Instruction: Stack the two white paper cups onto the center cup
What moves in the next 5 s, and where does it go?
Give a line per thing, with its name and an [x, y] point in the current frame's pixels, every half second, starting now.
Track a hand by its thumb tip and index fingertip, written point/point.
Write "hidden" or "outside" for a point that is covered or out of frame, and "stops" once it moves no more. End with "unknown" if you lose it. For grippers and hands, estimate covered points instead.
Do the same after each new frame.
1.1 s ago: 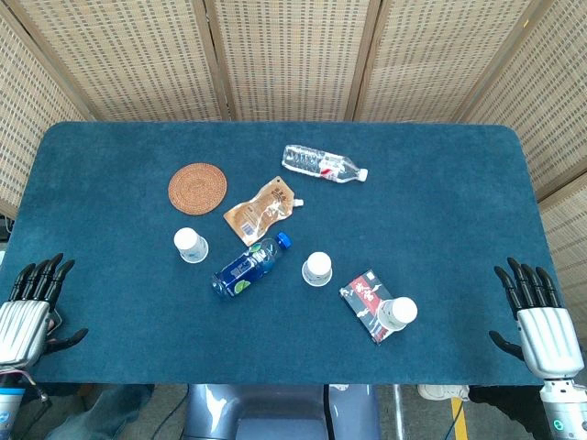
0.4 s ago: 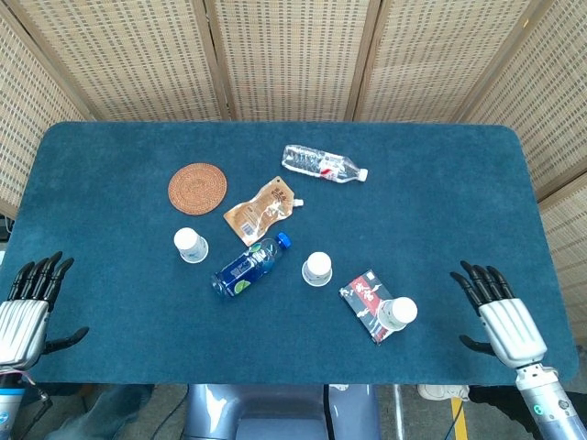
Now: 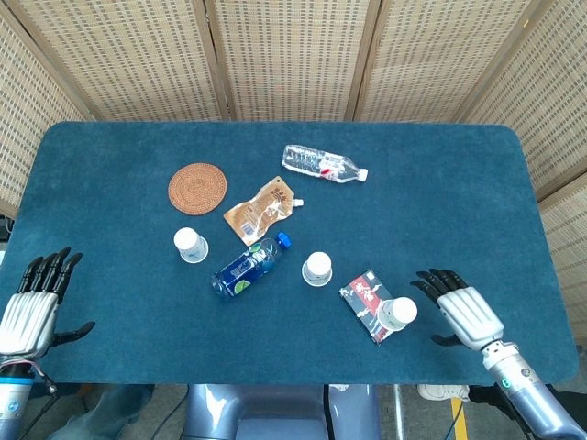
white paper cup: [397, 313] [396, 314] [391, 317] [368, 293] [336, 270] [311, 261] [316, 260] [319, 267] stops
left robot hand: [94, 324]/[81, 254] [95, 323]/[83, 254] [94, 322]/[80, 253] [93, 319]/[78, 249] [91, 315]/[76, 246] [91, 313]/[75, 245] [90, 313]/[74, 245] [90, 313]/[74, 245] [106, 293]/[100, 226] [140, 267]/[151, 205] [185, 261]/[203, 214]
right robot hand: [432, 337]/[411, 283] [426, 332]/[408, 285] [405, 330]/[397, 301] [383, 307]/[375, 277] [350, 282]/[341, 252] [323, 271]/[311, 244] [327, 271]/[316, 243] [346, 280]/[316, 225] [391, 286]/[366, 225] [446, 295]/[428, 235] [454, 320]/[442, 260]

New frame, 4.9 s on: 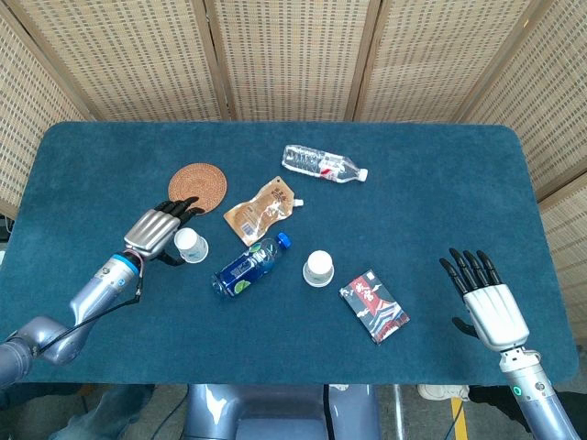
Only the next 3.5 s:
white paper cup: [191, 245] [191, 245] [197, 237] [230, 229] [300, 254] [317, 261] [320, 264] [320, 265]
left robot hand: [182, 262]/[203, 211] [193, 256]/[206, 225] [199, 245]/[204, 229] [229, 238]/[235, 222] [295, 262]/[304, 246] [316, 267]/[326, 253] [317, 281]/[355, 237] [267, 260]/[298, 201]
right robot hand: [453, 320]/[440, 260] [458, 318]/[449, 259] [461, 315]/[455, 255] [467, 313]/[464, 251] [479, 309]/[482, 246] [483, 309]/[487, 245] [482, 310]/[486, 246] [478, 313]/[479, 249]

